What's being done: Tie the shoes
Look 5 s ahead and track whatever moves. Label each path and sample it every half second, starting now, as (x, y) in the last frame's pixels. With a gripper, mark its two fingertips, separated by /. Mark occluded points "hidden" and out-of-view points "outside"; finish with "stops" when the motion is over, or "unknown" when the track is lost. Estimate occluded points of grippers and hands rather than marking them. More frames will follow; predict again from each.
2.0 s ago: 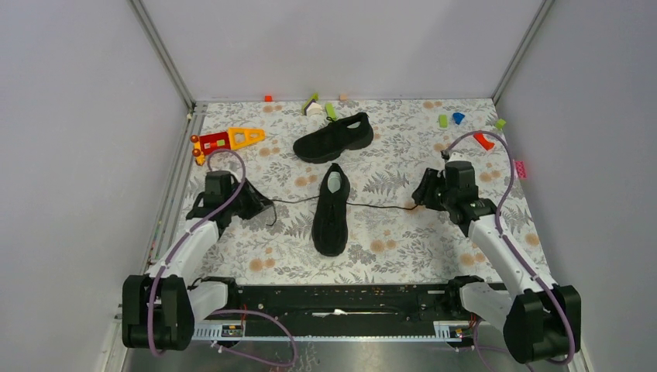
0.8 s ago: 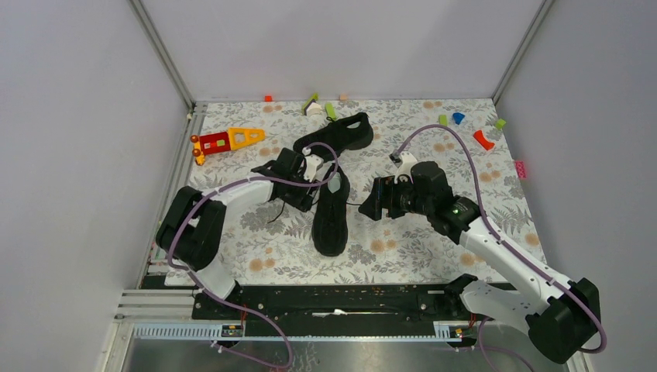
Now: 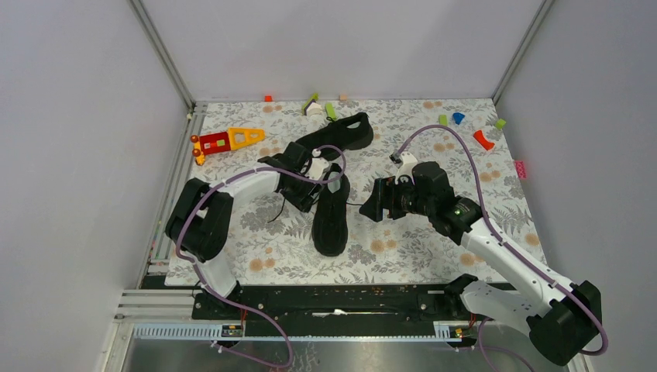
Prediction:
robot's left gripper: (298, 201)/(309, 210) (302, 199)/(309, 211) (302, 205)/(303, 207) (303, 190)/(303, 191) (308, 201)/(309, 201) stops
robot's right gripper: (360, 210)/(378, 205) (360, 210)/(379, 205) (364, 212)/(382, 207) (360, 210)/(378, 205) (344, 195)/(355, 191) (314, 192)/(321, 184) (306, 192)/(310, 184) (304, 195)/(307, 188) (307, 193)/(311, 188) (312, 197)/(314, 193) (314, 191)/(314, 191)

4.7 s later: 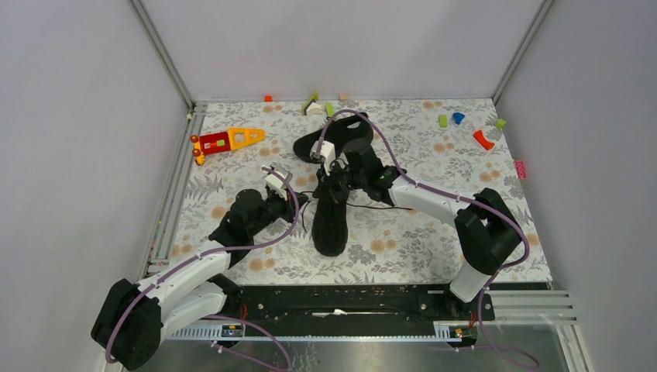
robot's left gripper: (307, 196)/(307, 196) (312, 201)/(313, 202) (305, 200)/(315, 204) (309, 196)/(330, 204) (311, 189)/(329, 193) (322, 188)/(325, 189) (326, 189)/(326, 189) (323, 188)/(328, 190) (312, 184)/(329, 188) (320, 185)/(333, 188) (324, 181)/(334, 181)
robot's right gripper: (313, 195)/(313, 195) (315, 190)/(315, 190) (319, 190)/(319, 190) (321, 188)/(321, 188) (320, 188)/(320, 188) (320, 185)/(322, 184) (316, 183)/(322, 179) (320, 181)/(320, 181) (319, 177)/(319, 177) stops

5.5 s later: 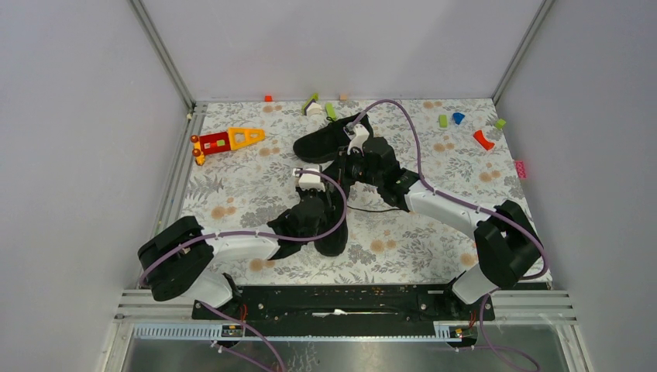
robot's right gripper: (321, 174)/(321, 174) (329, 177)/(334, 176) (361, 175)/(375, 187) (370, 208)/(377, 225) (356, 203)/(360, 219) (353, 203)/(353, 203) (367, 195)/(367, 195) (358, 187)/(359, 192) (353, 186)/(354, 193) (351, 180)/(351, 186) (347, 171)/(348, 175)

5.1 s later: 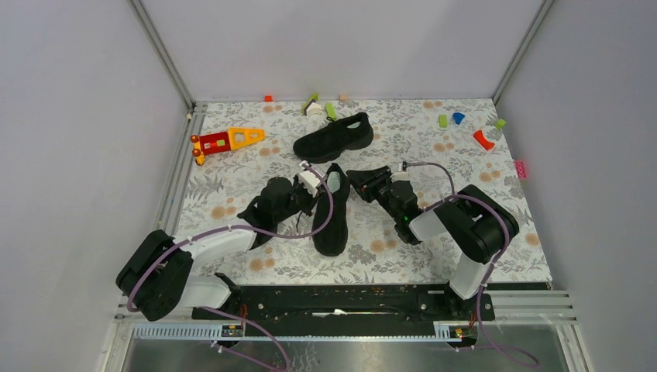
robot's left gripper: (324, 190)/(324, 191) (328, 193)/(328, 194) (333, 189)/(333, 189) (335, 189)/(335, 189) (335, 189)/(336, 190) (335, 190)/(336, 190) (337, 191)/(337, 192) (338, 192)/(338, 192) (322, 183)/(335, 201) (295, 170)/(322, 173) (316, 174)/(334, 167)
robot's right gripper: (347, 171)/(348, 175) (340, 171)/(341, 174) (334, 172)/(335, 177) (333, 174)/(335, 178) (333, 171)/(334, 176) (330, 177)/(333, 181) (328, 178)/(331, 181) (330, 180)/(330, 180) (328, 181)/(328, 181) (327, 184)/(327, 184) (324, 186)/(324, 186)

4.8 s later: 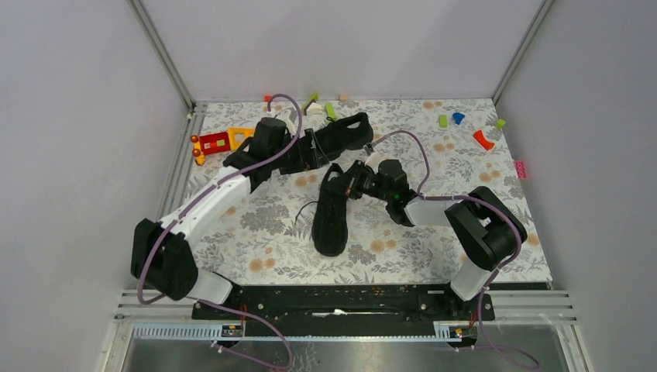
robot's left gripper: (304, 166)/(328, 161) (322, 184)/(339, 177) (328, 185)/(338, 181) (331, 182)/(331, 182) (324, 178)/(325, 178) stops

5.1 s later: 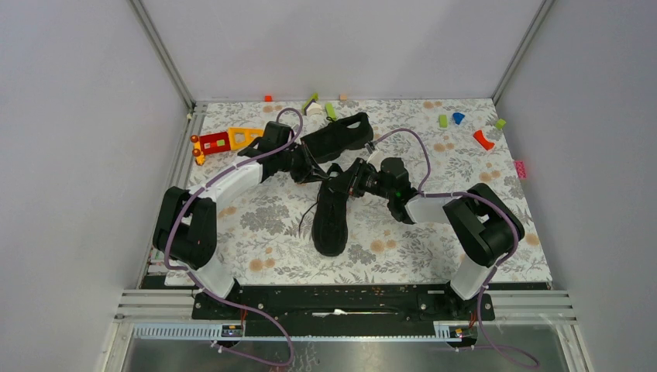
robot's left gripper: (328, 177)/(328, 177) (327, 178)/(327, 177) (321, 179)/(323, 179) (322, 183)/(322, 183) (321, 190)/(321, 190) (321, 192)/(322, 192) (328, 192)/(329, 192) (329, 193)/(329, 193) (332, 192)/(333, 192) (336, 190)/(336, 190) (338, 191)/(338, 191)

